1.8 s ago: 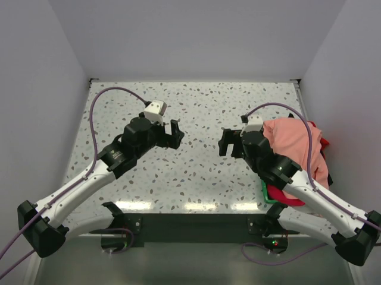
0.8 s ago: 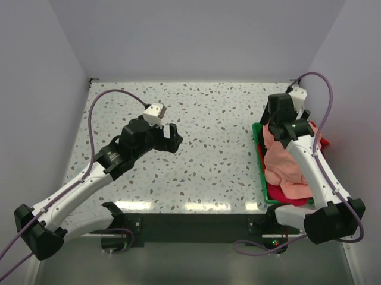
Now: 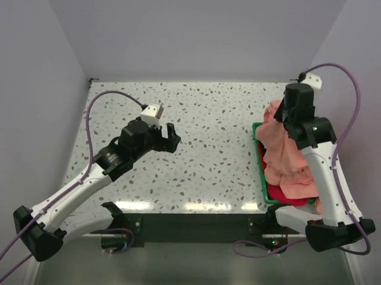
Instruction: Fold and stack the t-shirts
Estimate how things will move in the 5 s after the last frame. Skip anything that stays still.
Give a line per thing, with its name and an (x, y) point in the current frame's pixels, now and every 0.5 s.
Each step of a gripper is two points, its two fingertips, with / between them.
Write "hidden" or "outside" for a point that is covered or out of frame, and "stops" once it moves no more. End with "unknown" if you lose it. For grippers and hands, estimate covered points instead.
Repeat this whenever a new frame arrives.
salmon pink t-shirt: (290, 155) (245, 122) (199, 120) (195, 129) (201, 135) (202, 133) (201, 129) (206, 125) (194, 109) (188, 114) (187, 122)
robot's left gripper: (160, 133)/(180, 138) (137, 119)/(158, 118) (125, 113)/(146, 109) (142, 142)/(159, 137) (153, 151)/(167, 145) (152, 143)/(163, 137) (163, 139)/(171, 134) (175, 135)/(175, 135) (161, 99)/(161, 99) (145, 85)/(153, 82) (145, 147)/(155, 141)
robot's right gripper: (283, 110)/(283, 110) (221, 54)/(221, 54) (184, 68)/(184, 68) (221, 122)/(235, 126) (193, 161)/(207, 157) (193, 167)/(198, 166) (214, 141)/(214, 141) (224, 121)/(225, 121) (221, 73)/(222, 73) (227, 76)/(227, 76) (236, 129)/(237, 129)

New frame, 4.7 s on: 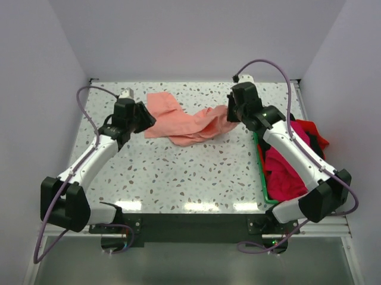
salmon pink t-shirt: (186, 122) (187, 122) (188, 122) (188, 122) (188, 122) (185, 119) (178, 117) (184, 122) (167, 73) (181, 97) (187, 117)
robot's left gripper: (147, 123)/(155, 119) (145, 145)/(155, 138) (144, 135)/(150, 130) (144, 135)/(149, 132) (145, 130)/(145, 130) (121, 102)/(121, 102) (72, 71)/(72, 71) (110, 44)/(110, 44) (86, 17)/(86, 17) (97, 83)/(97, 83) (107, 155)/(112, 146)
robot's right gripper: (230, 112)/(230, 112) (236, 129)/(236, 129) (234, 129)/(234, 129) (233, 128)/(233, 128) (234, 127)/(234, 127) (242, 118)/(242, 118) (287, 84)/(287, 84) (236, 43)/(236, 44) (223, 19)/(224, 19) (226, 98)/(231, 99) (232, 147)/(246, 153)

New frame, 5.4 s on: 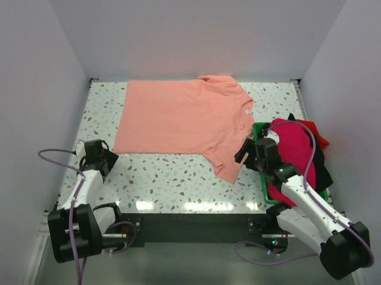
salmon pink t-shirt: (187, 120) (187, 120) (187, 120) (187, 120) (187, 120) (187, 120) (186, 121) (185, 124) (185, 132) (185, 128) (184, 123)
robot's left gripper: (109, 167)/(114, 157) (109, 162)/(115, 152) (109, 160)/(115, 150) (108, 158)/(114, 148) (109, 159)/(115, 150) (112, 155)/(118, 146) (116, 150)/(116, 150) (108, 153)/(108, 153) (101, 158)/(101, 158) (107, 147)/(107, 147) (110, 130)/(110, 130)
robot's right gripper: (236, 156)/(250, 162) (240, 144)/(255, 150) (256, 144)/(270, 152) (259, 142)/(272, 149) (240, 148)/(254, 153) (238, 150)/(251, 155) (240, 154)/(247, 156) (244, 150)/(244, 150) (248, 159)/(248, 159) (239, 139)/(239, 139) (232, 123)/(232, 123)

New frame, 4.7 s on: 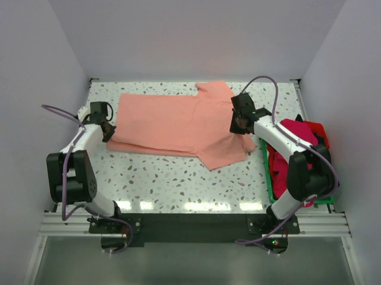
robot's left gripper: (109, 136)/(109, 136) (111, 130)/(111, 130) (110, 126)/(110, 126) (113, 124)/(113, 124) (108, 132)/(117, 120) (112, 148)/(120, 136) (113, 146)/(121, 134) stops
robot's right gripper: (235, 131)/(235, 131) (236, 120)/(236, 120) (240, 119)/(240, 119) (240, 121)/(240, 121) (236, 126)/(246, 129) (239, 148)/(248, 151) (237, 147)/(239, 148) (234, 128)/(234, 128) (238, 145)/(241, 147) (239, 147)/(241, 148) (235, 125)/(235, 125)

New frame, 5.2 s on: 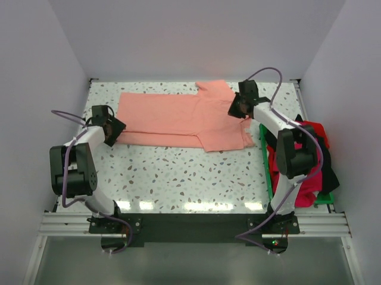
robot's left gripper: (116, 140)/(124, 129) (118, 135)/(125, 125) (118, 130)/(125, 120) (117, 127)/(124, 117) (117, 126)/(124, 116) (117, 124)/(124, 114) (118, 124)/(125, 115) (118, 120)/(126, 109) (118, 121)/(126, 110) (120, 130)/(127, 120) (120, 141)/(127, 129)
robot's right gripper: (230, 114)/(230, 114) (230, 123)/(231, 124) (237, 138)/(241, 140) (237, 144)/(245, 147) (240, 146)/(241, 146) (238, 133)/(238, 133) (231, 113)/(231, 113) (229, 105)/(229, 105) (225, 100)/(226, 102) (228, 108)/(237, 115) (227, 132)/(236, 138)

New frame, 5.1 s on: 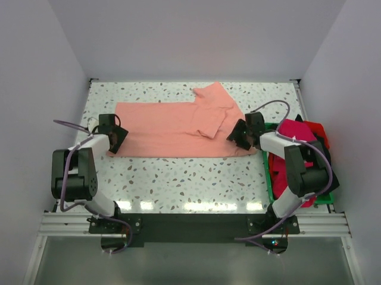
salmon pink t-shirt: (183, 128) (183, 143) stops
robot's left gripper: (118, 147)/(124, 135) (111, 168)/(119, 155) (111, 146)/(120, 134) (112, 137)/(122, 125) (114, 134)/(123, 122) (109, 117)/(118, 108) (109, 117)/(117, 111) (112, 118)/(116, 116) (111, 119)/(116, 116) (111, 120)/(114, 117) (112, 119)/(113, 118)
robot's right gripper: (228, 139)/(237, 145) (239, 161)/(249, 166) (218, 152)/(227, 154) (204, 146)/(214, 148) (192, 132)/(202, 134) (199, 106)/(209, 109) (210, 100)/(220, 101) (213, 99)/(223, 100) (216, 101)/(227, 102) stops

